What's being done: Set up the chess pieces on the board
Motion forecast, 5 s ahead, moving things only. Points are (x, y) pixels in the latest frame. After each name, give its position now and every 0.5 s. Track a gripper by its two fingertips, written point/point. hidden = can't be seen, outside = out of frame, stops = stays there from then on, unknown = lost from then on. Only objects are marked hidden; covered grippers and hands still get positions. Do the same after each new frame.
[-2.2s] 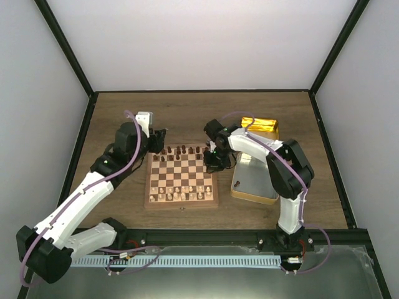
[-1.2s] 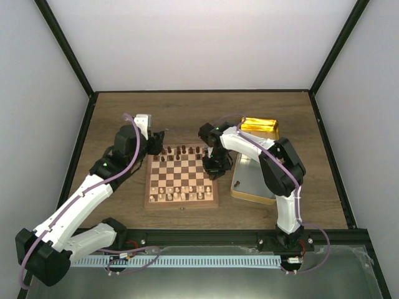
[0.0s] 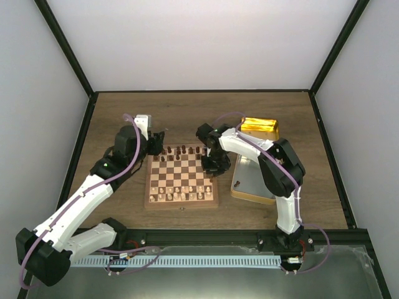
dark chess pawn: (211, 179) hidden hidden (185, 146) (180, 146) (180, 146) (179, 146) (178, 145) hidden hidden hidden
robot's left gripper: (151, 132)/(164, 133) (151, 132)/(164, 132) (157, 133)/(171, 135) (169, 143)/(179, 141) (173, 145)/(179, 141) (178, 147)/(182, 144) (180, 146)/(181, 145) (177, 150)/(179, 149) (184, 155)/(186, 156) stops
robot's right gripper: (208, 176)/(214, 176) (209, 177)/(212, 177) (201, 161)/(204, 162) (183, 142)/(184, 145) (181, 144)/(181, 147) (181, 143)/(182, 146) (181, 141)/(182, 145) (190, 135)/(195, 148) (216, 135)/(227, 143) (219, 138)/(231, 146) (219, 140)/(232, 148)

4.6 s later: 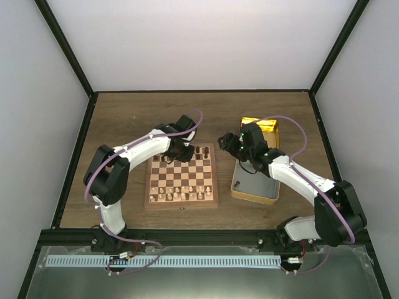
dark chess pawn: (237, 184) (237, 184) (237, 184) (237, 184) (237, 184) (237, 184) (237, 184) (235, 183) (229, 181) stops
gold tin with silver interior: (256, 178) (256, 178) (256, 178) (256, 178) (256, 178) (256, 178) (256, 178) (254, 177) (249, 176) stops
robot's left gripper: (183, 157)/(185, 158) (182, 157)/(185, 158) (181, 158)/(185, 159) (182, 156)/(184, 156) (181, 153)/(187, 155) (178, 142)/(186, 144) (191, 150)/(200, 153) (185, 151)/(195, 153) (181, 148)/(193, 148) (195, 150)/(207, 151) (196, 147)/(209, 149)
robot's right gripper: (219, 139)/(232, 147) (219, 140)/(232, 148) (219, 140)/(232, 148) (219, 141)/(232, 149) (224, 143)/(237, 149) (241, 167)/(256, 172) (249, 176)/(264, 183) (233, 177)/(246, 180) (230, 161)/(240, 165) (242, 158)/(255, 163) (232, 176)/(245, 180)

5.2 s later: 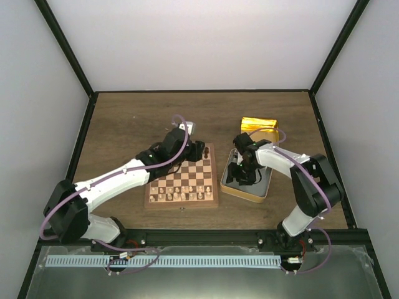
robot's left gripper: (191, 142)/(204, 144) (187, 144)/(200, 145) (186, 143)/(199, 145) (186, 144)/(198, 145) (184, 144)/(196, 145) stops
robot's right gripper: (227, 182)/(239, 184) (231, 176)/(235, 177) (225, 174)/(236, 176) (225, 180)/(232, 181) (237, 167)/(242, 168) (229, 168)/(239, 170) (229, 177)/(237, 178) (230, 178)/(238, 179) (231, 174)/(237, 175) (230, 172)/(238, 174) (231, 179)/(238, 180)

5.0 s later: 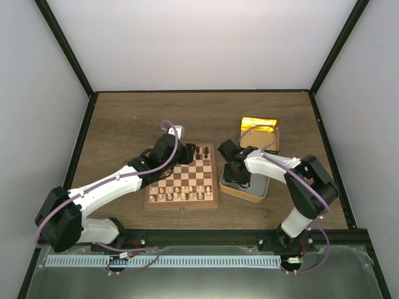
dark chess pawn: hidden (234, 179) (227, 167) (220, 154) (214, 143) (213, 142) (212, 140) hidden hidden hidden hidden
robot's left gripper: (183, 145)/(195, 146) (182, 146)/(195, 147) (183, 146)/(195, 147) (189, 143)/(203, 145) (205, 146)/(216, 149) (212, 141)/(216, 142) (210, 142)/(212, 142) (196, 152)/(198, 153) (190, 155)/(192, 156) stops
robot's right gripper: (230, 179)/(238, 180) (233, 175)/(238, 176) (237, 172)/(240, 173) (224, 145)/(226, 147) (214, 137)/(215, 140) (213, 137)/(214, 140) (214, 132)/(218, 143) (234, 131)/(243, 141) (235, 138)/(246, 147) stops

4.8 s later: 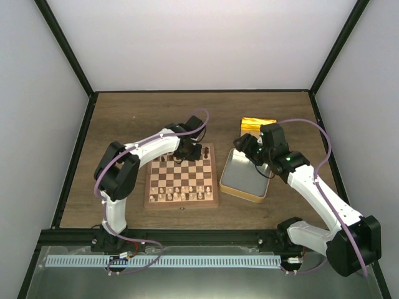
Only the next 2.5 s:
robot's left gripper: (190, 157)/(192, 157) (189, 157)/(194, 158) (184, 147)/(192, 148) (141, 141)/(165, 140) (88, 149)/(113, 145) (73, 152)/(99, 147)
robot's right gripper: (235, 141)/(246, 150) (235, 141)/(245, 150) (236, 141)/(247, 149) (239, 150)/(255, 154) (260, 138)/(284, 141) (286, 138)/(311, 146)

